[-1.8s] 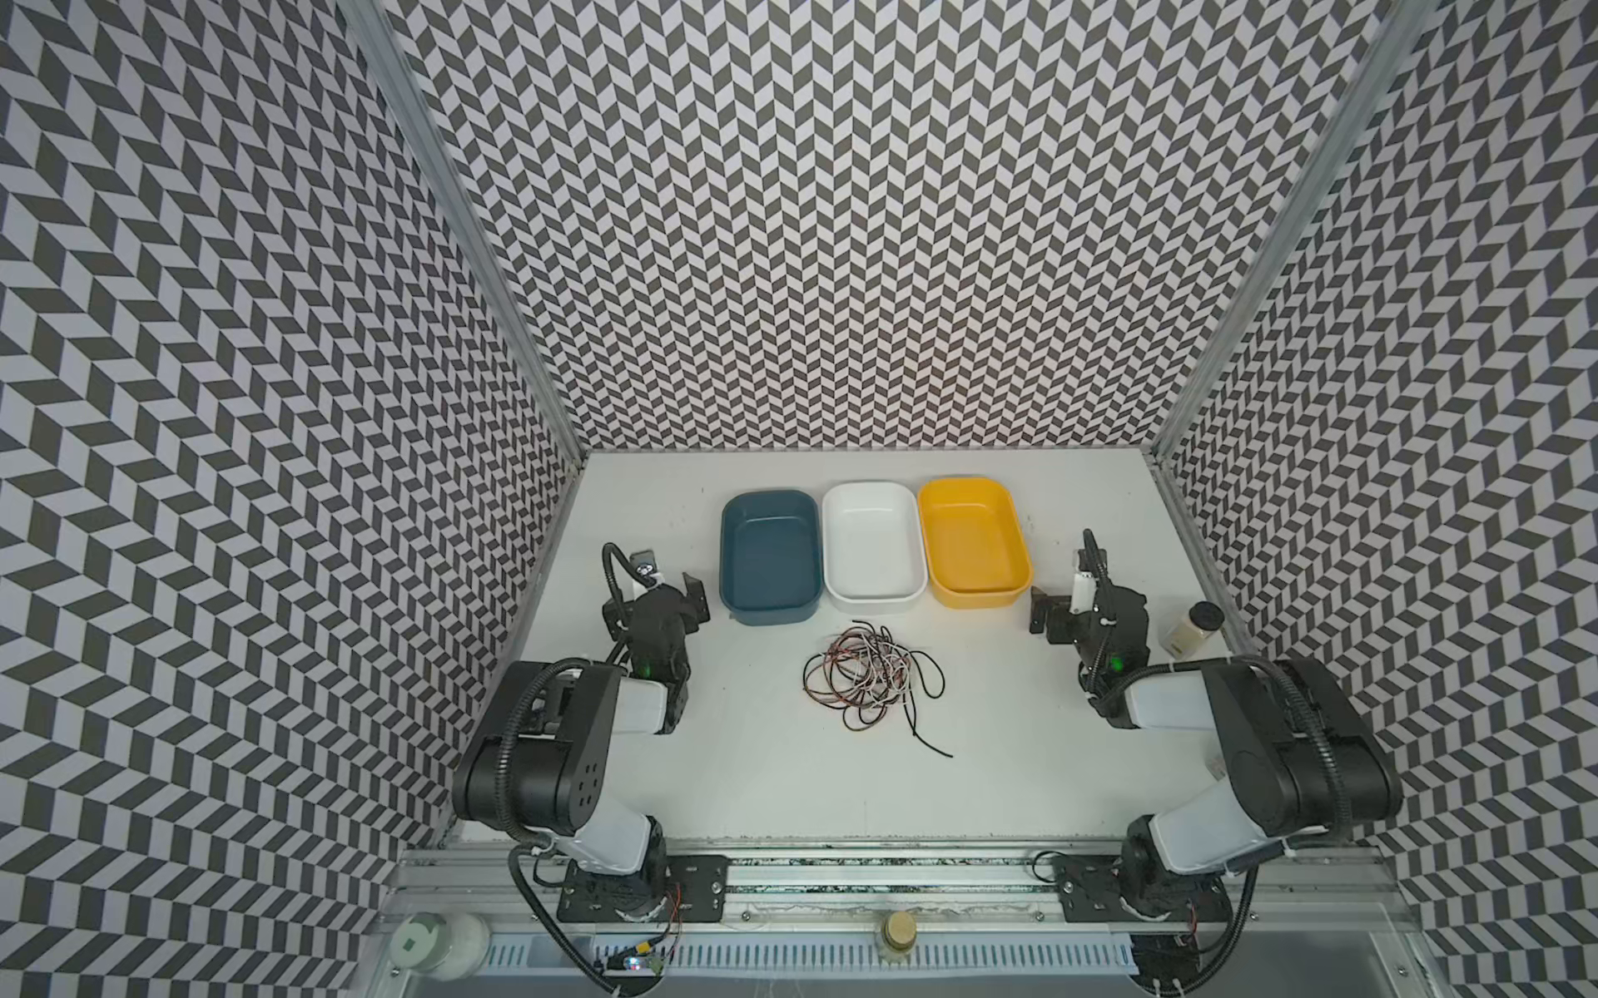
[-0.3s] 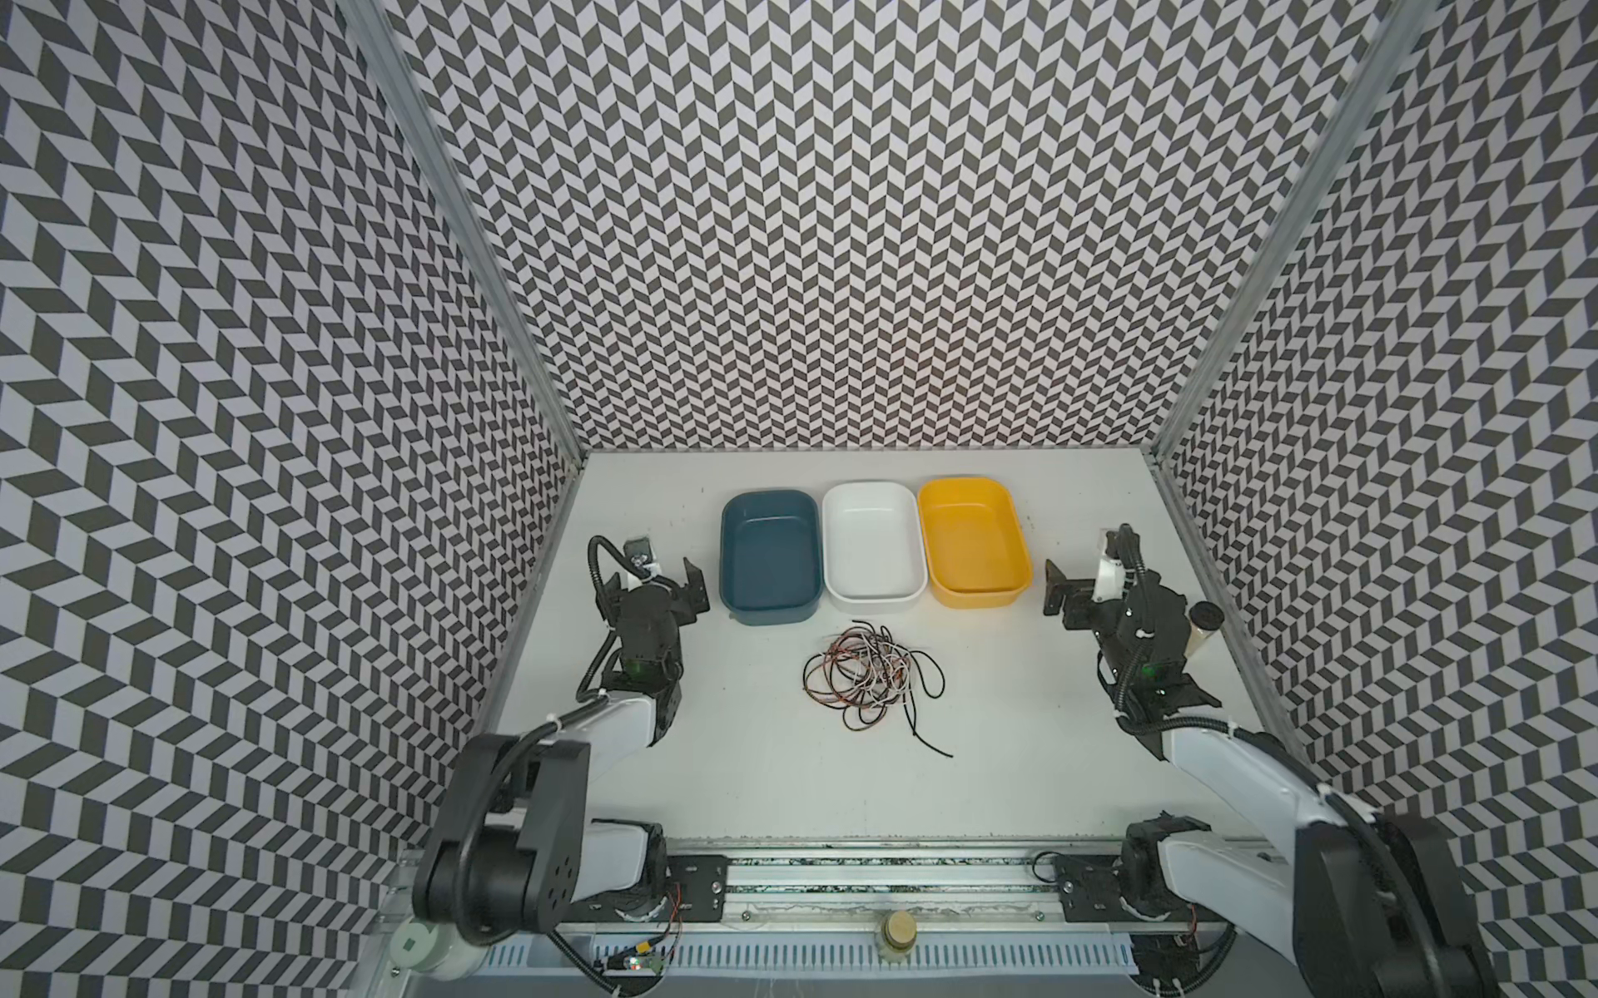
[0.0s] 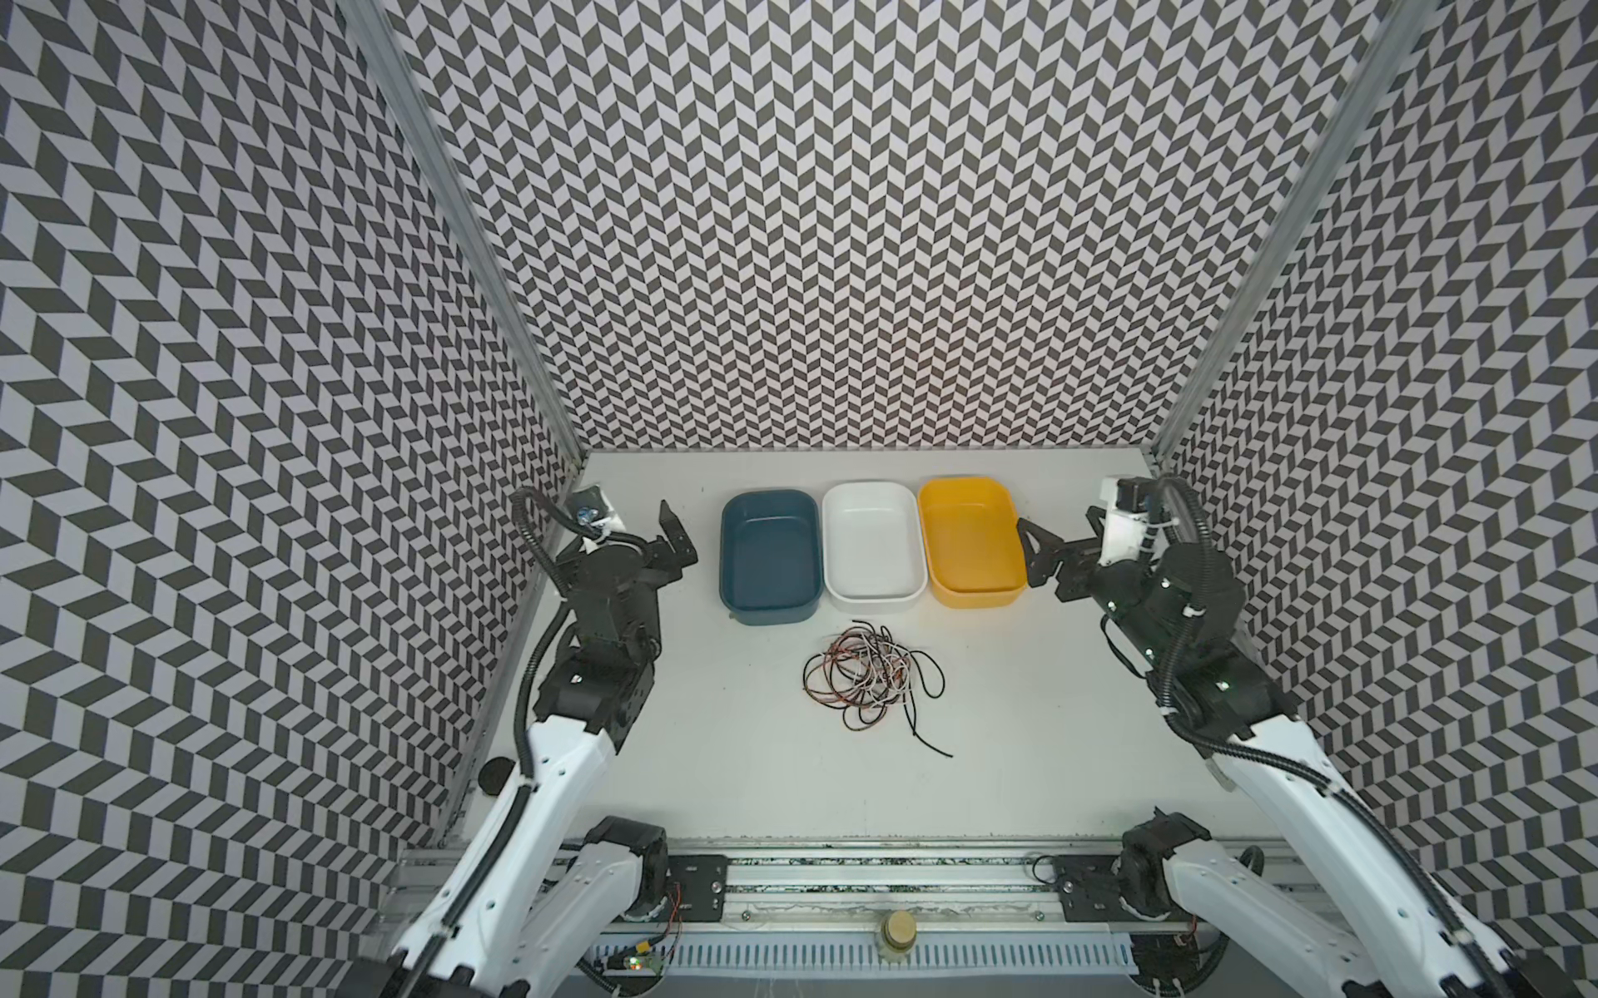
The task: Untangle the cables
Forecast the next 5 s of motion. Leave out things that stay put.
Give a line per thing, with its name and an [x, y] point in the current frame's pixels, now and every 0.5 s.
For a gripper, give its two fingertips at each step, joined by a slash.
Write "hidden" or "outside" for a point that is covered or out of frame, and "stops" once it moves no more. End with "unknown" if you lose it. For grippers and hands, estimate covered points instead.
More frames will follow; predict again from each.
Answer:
black cable: [881, 666] [881, 666] [881, 666] [881, 666] [881, 666] [881, 666] [876, 666] [874, 656] [879, 636] [882, 606] [886, 575]
red cable: [859, 674] [859, 674] [859, 674] [859, 674] [859, 674] [859, 674] [859, 674] [859, 674] [866, 671] [870, 693] [873, 714]
tangle of red and black cables: [871, 679] [871, 679] [871, 679] [871, 679] [871, 679] [871, 679] [871, 679] [871, 679] [876, 684] [888, 703] [899, 722]
left gripper: [572, 529]/[664, 501] [620, 580]/[697, 565] [649, 617]/[717, 612] [651, 628]/[720, 626] [657, 634]/[727, 631] [662, 636]/[732, 634] [667, 639]/[737, 636] [671, 641]/[741, 640] [677, 644]/[747, 644] stops
right gripper: [1019, 519]/[1099, 509] [1000, 574]/[1063, 571] [961, 639]/[1006, 635] [907, 682]/[939, 669] [881, 671]/[906, 661] [876, 671]/[894, 661] [874, 664]/[881, 661] [884, 657]/[890, 655] [899, 641]/[904, 639] [903, 605]/[908, 601] [908, 569]/[913, 564]

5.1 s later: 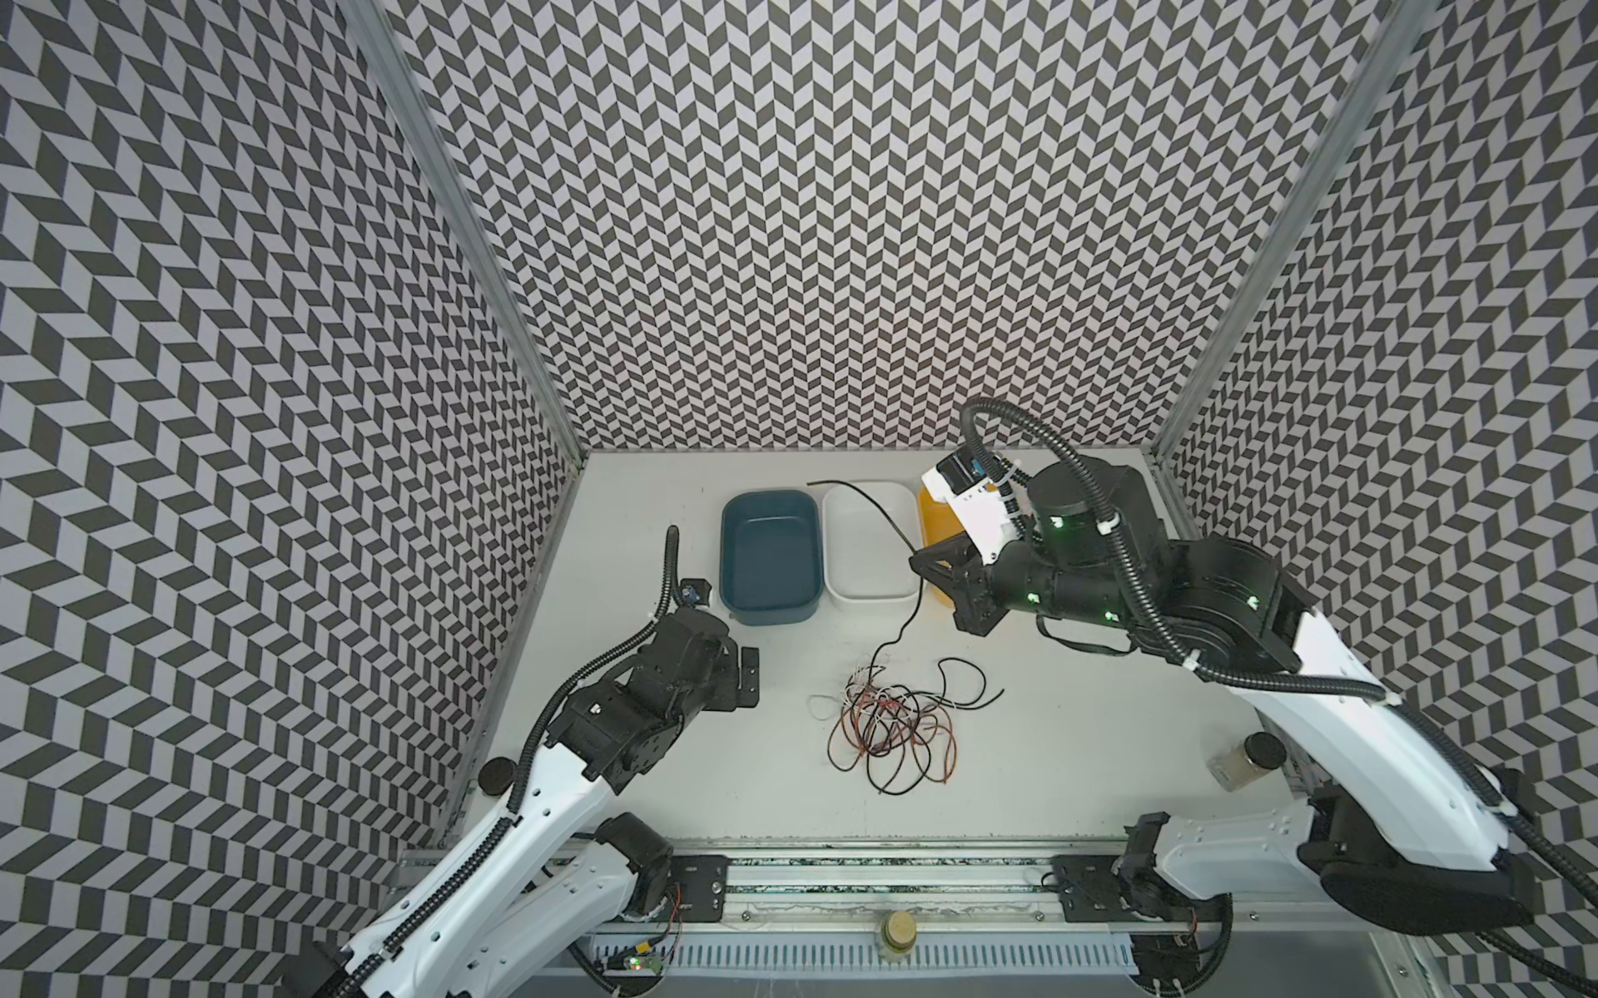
black cable: [886, 569] [910, 537] [950, 510] [980, 518] [956, 514] [915, 489] [893, 458] [882, 489] [871, 536] [871, 555] [871, 561]
left gripper: [684, 644]/[754, 649] [683, 644]/[753, 648] [676, 644]/[744, 646] [659, 646]/[731, 646] [646, 646]/[720, 641] stops
right gripper: [909, 561]/[914, 556] [951, 511]/[953, 506] [995, 482]/[998, 477] [1027, 486]/[1029, 481] [995, 476]/[998, 471] [947, 446]/[950, 441] [919, 410]/[921, 405] [909, 451]/[912, 447] [901, 518]/[906, 516] [889, 548]/[895, 545] [882, 555]/[896, 551]

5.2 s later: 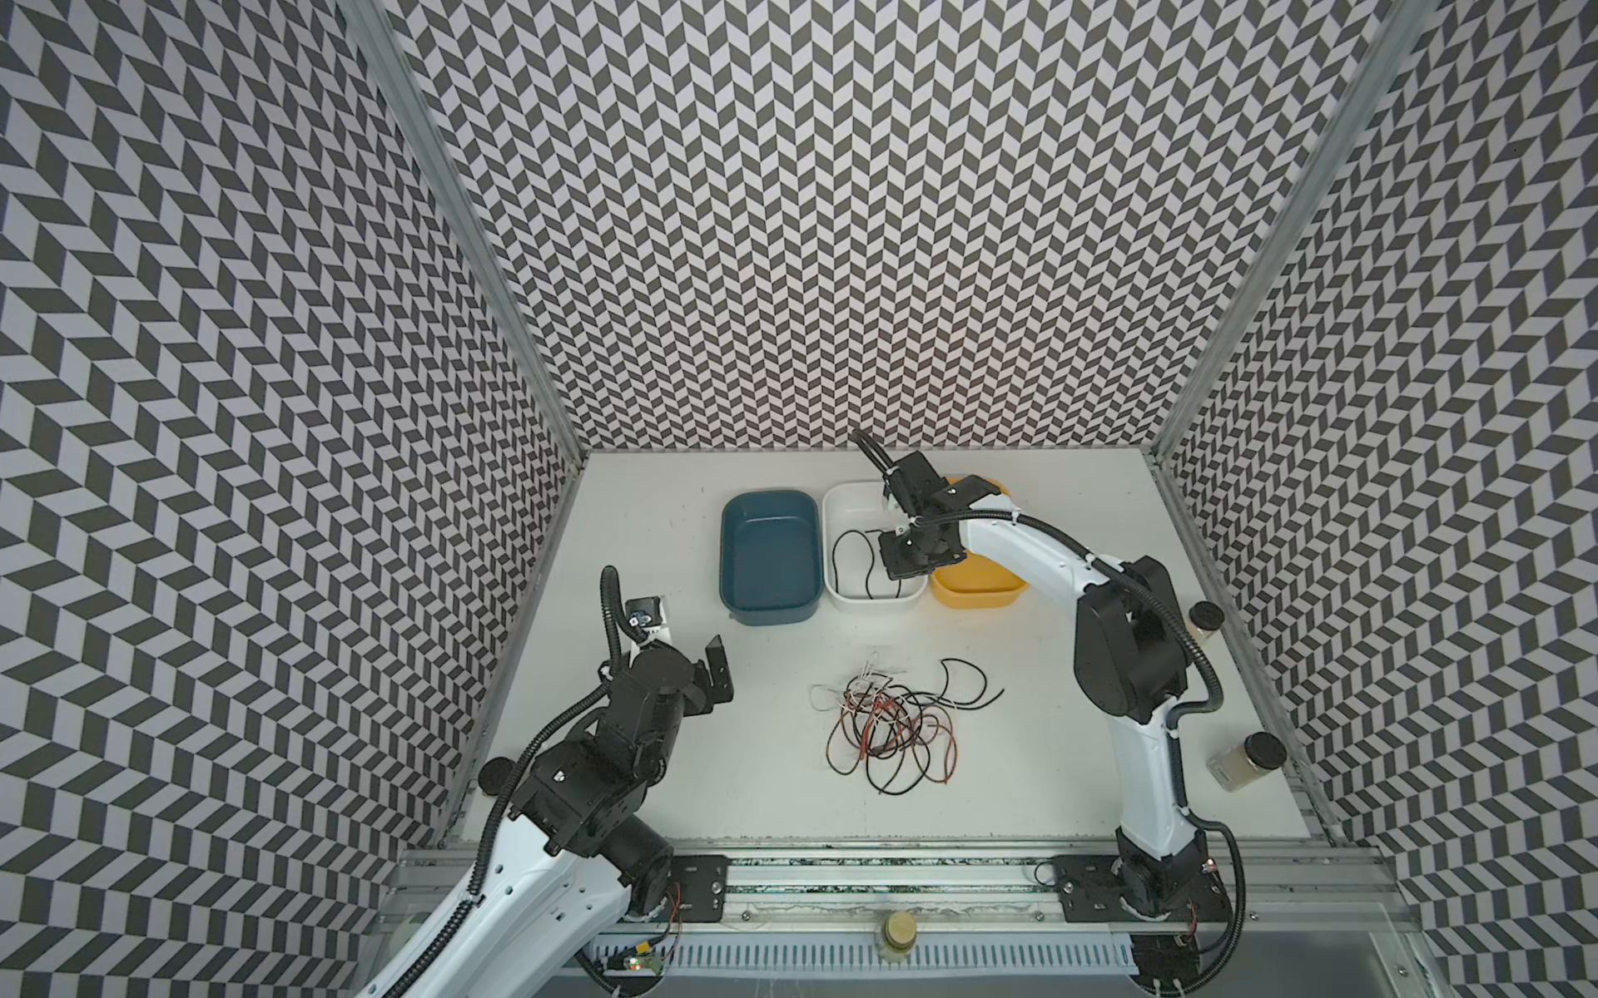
red cable: [874, 719] [874, 719] [874, 719] [874, 719] [874, 719] [874, 719] [874, 719] [874, 714] [874, 702] [872, 652] [896, 617]
left gripper: [642, 646]/[717, 636] [645, 646]/[720, 637] [649, 646]/[724, 639] [660, 649]/[735, 644] [667, 649]/[740, 646] [671, 649]/[743, 648] [674, 651]/[746, 651] [685, 652]/[756, 654] [710, 655]/[776, 662] [736, 648]/[798, 657] [694, 632]/[787, 654]
right gripper: [881, 554]/[899, 549] [886, 564]/[907, 555] [891, 575]/[915, 561] [908, 678]/[935, 663] [879, 712]/[904, 697] [868, 712]/[891, 701] [872, 703]/[885, 697] [876, 696]/[880, 691] [880, 680]/[885, 675] [883, 642]/[889, 637] [916, 598]/[921, 593]

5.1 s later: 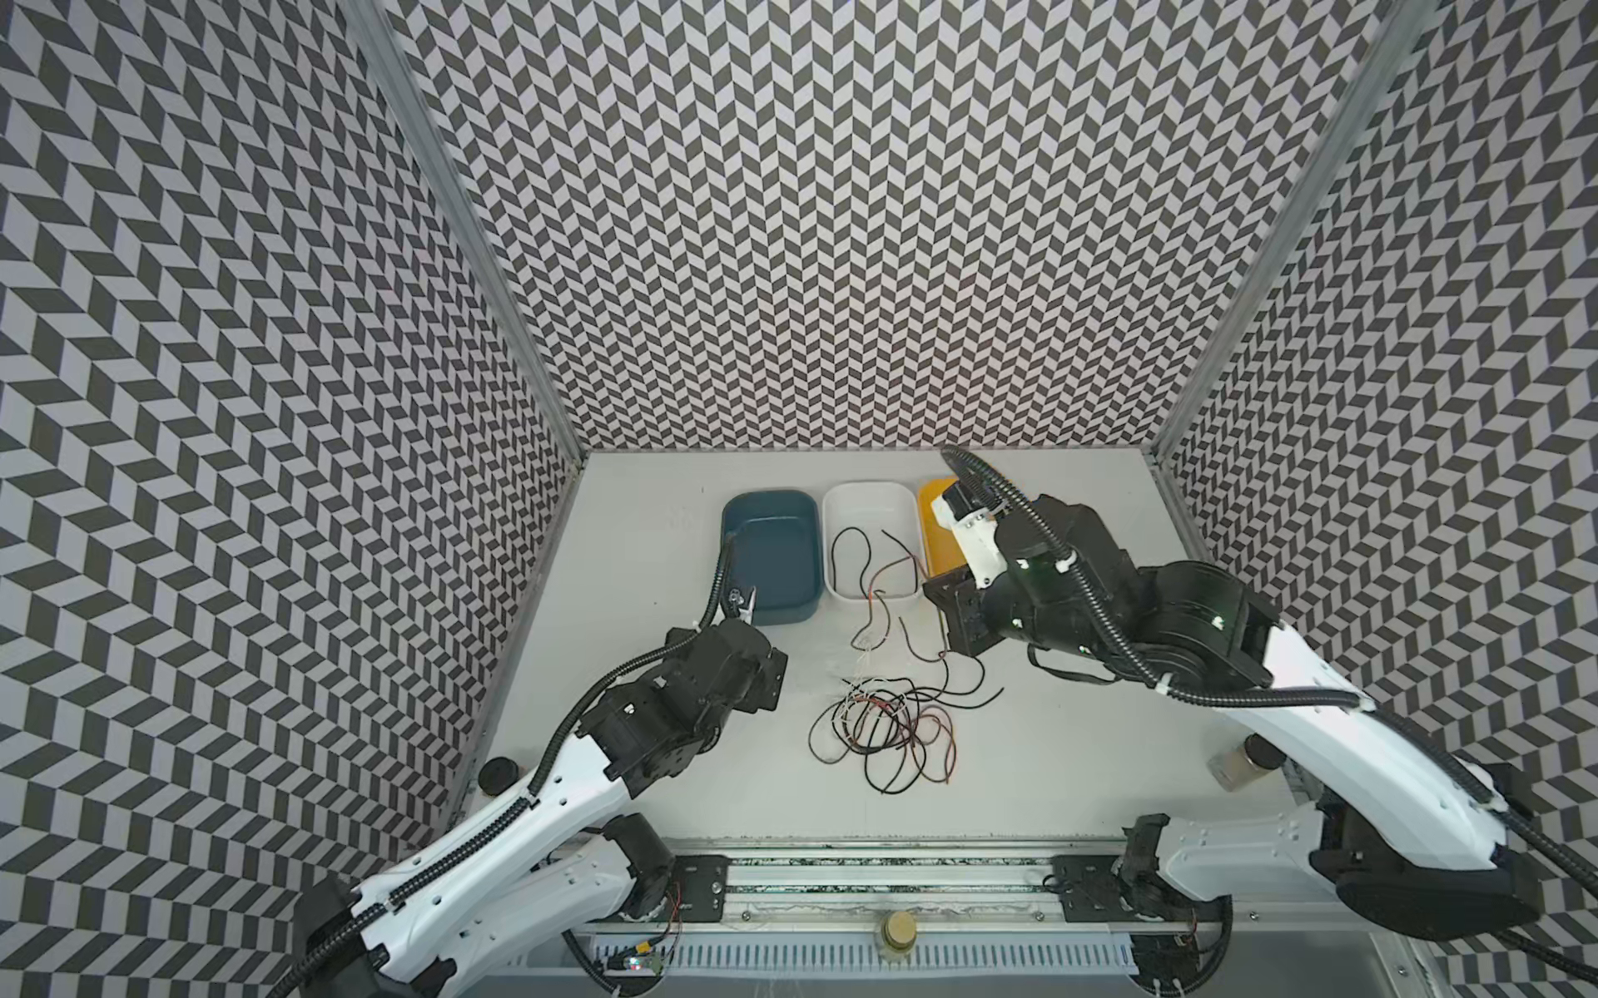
red cable: [901, 611] [929, 583] [916, 611] [912, 625] [914, 638] [912, 644] [921, 642] [950, 632] [1008, 611] [1086, 586] [1034, 599]
thin white cable: [874, 684] [878, 686] [876, 691] [876, 694] [869, 696] [866, 695] [864, 693] [861, 689] [850, 684] stops
left gripper: [684, 629]/[784, 654] [718, 648]/[803, 666] [804, 696]/[844, 696] [828, 740]/[866, 742] [859, 729]/[885, 729] [854, 711]/[876, 713] [848, 703]/[866, 707] [844, 694]/[856, 696] [831, 685]/[842, 688] [809, 676]/[822, 679] [831, 649]/[869, 649]
right gripper: [924, 589]/[929, 584] [952, 564]/[957, 559] [949, 589]/[954, 584] [939, 600]/[941, 595] [936, 613]/[939, 608] [937, 621]/[940, 616] [946, 619]/[949, 614] [985, 603]/[987, 598] [1052, 578]/[1055, 573] [1116, 566]/[1119, 561] [1081, 579]/[1084, 574]

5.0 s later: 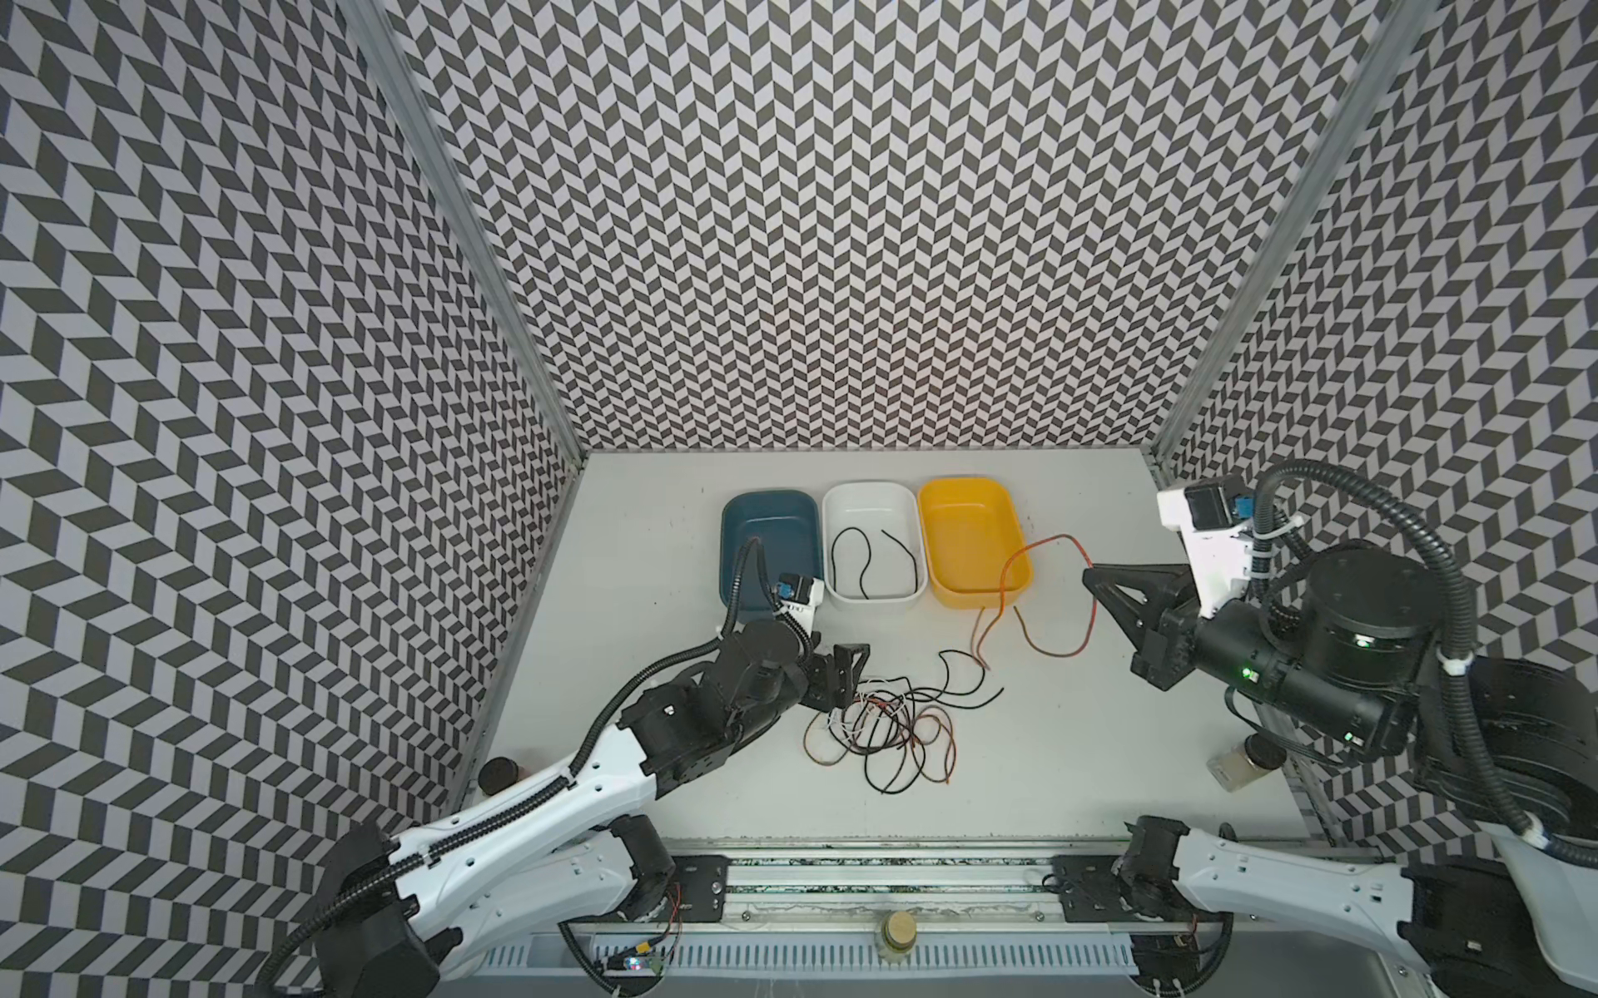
red cable: [1034, 599] [1031, 581] [1004, 544] [992, 517] [978, 518] [969, 528] [971, 543] stops
left gripper: [831, 649]/[869, 649] [737, 636]/[782, 626] [673, 635]/[760, 634] [647, 634]/[756, 633] [648, 633]/[758, 634] [654, 631]/[764, 638] [659, 631]/[769, 643] [667, 631]/[776, 649] [670, 631]/[780, 652] stops
right gripper: [1081, 579]/[1084, 574] [1069, 559]/[1071, 554] [1028, 512]/[1031, 507] [1010, 474]/[1014, 469] [998, 468]/[1003, 463] [989, 478]/[994, 473] [979, 509]/[984, 504] [970, 526]/[977, 522] [963, 536]/[975, 534] [966, 531]/[986, 528] [970, 551]/[992, 546]

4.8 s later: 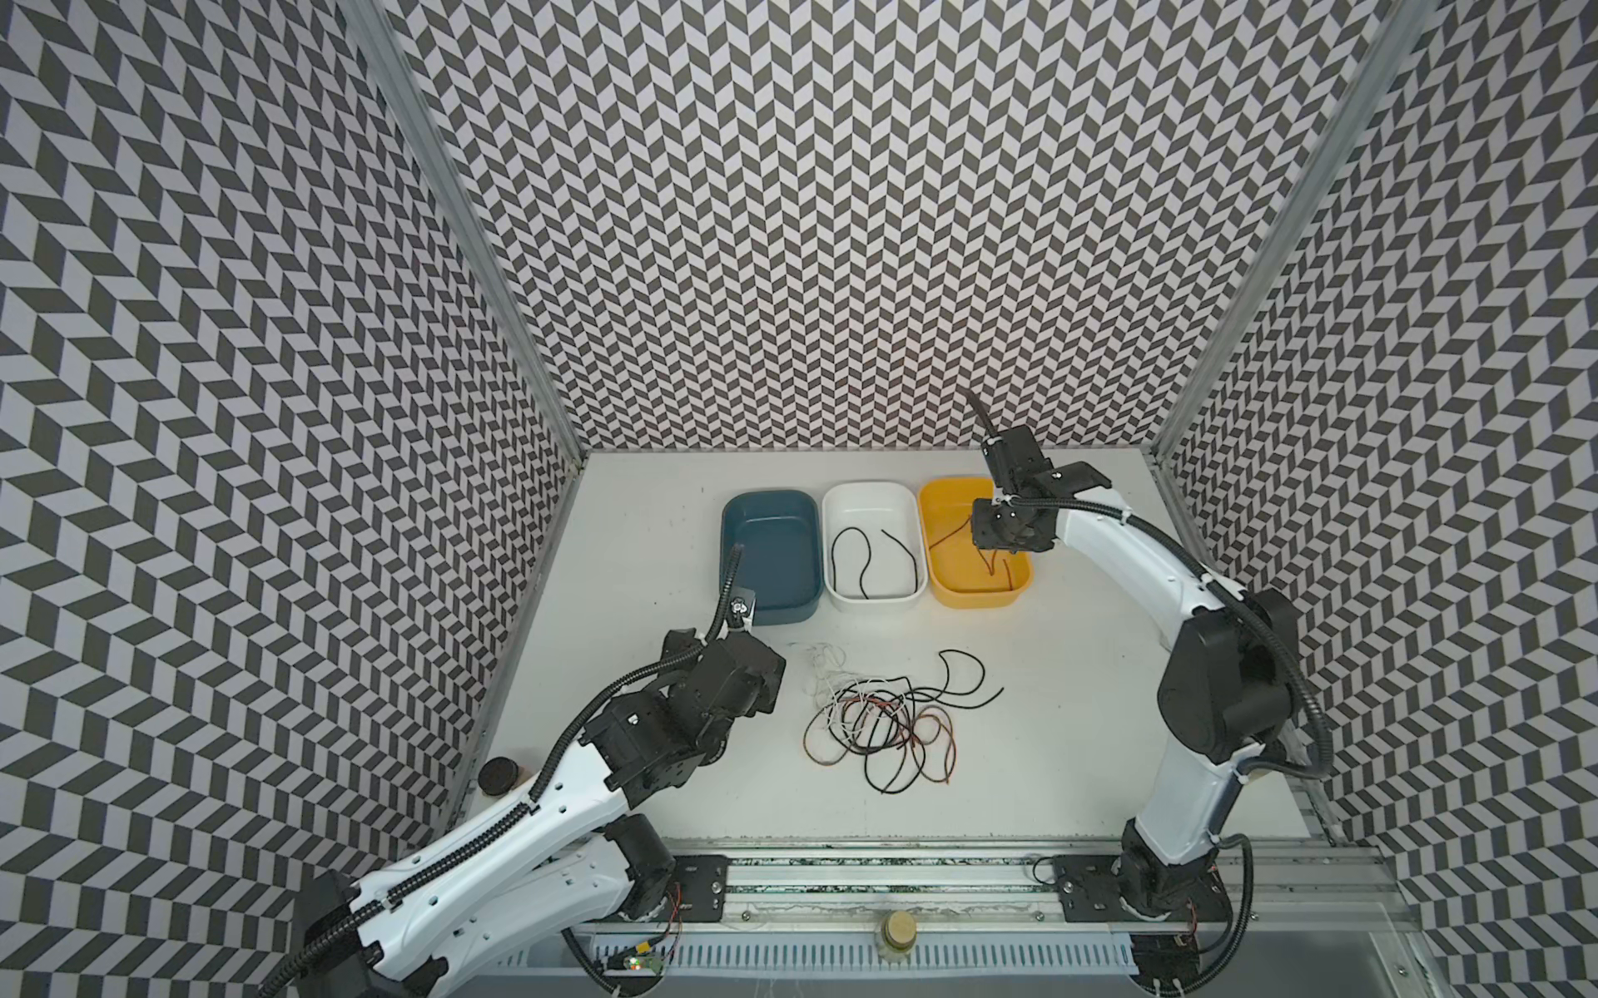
thin white cable: [831, 671] [831, 671] [831, 671] [831, 671] [831, 671] [831, 671] [833, 672] [836, 674] [845, 658] [851, 646] [854, 637]
left gripper: [672, 631]/[784, 656] [693, 637]/[797, 670] [744, 654]/[821, 679] [824, 674]/[849, 699] [834, 676]/[853, 697] [838, 680]/[850, 694] [840, 684]/[846, 690] [842, 684]/[846, 689] [842, 644]/[848, 649] [842, 610]/[848, 615] [842, 578]/[847, 583]
right gripper: [974, 519]/[994, 516] [962, 616]/[988, 606] [966, 689]/[996, 674] [1006, 671]/[1044, 659] [1033, 677]/[1073, 671] [1033, 683]/[1077, 680] [1028, 686]/[1075, 682] [1026, 686]/[1074, 684] [1024, 688]/[1072, 685] [1018, 692]/[1066, 690] [1007, 698]/[1058, 695]

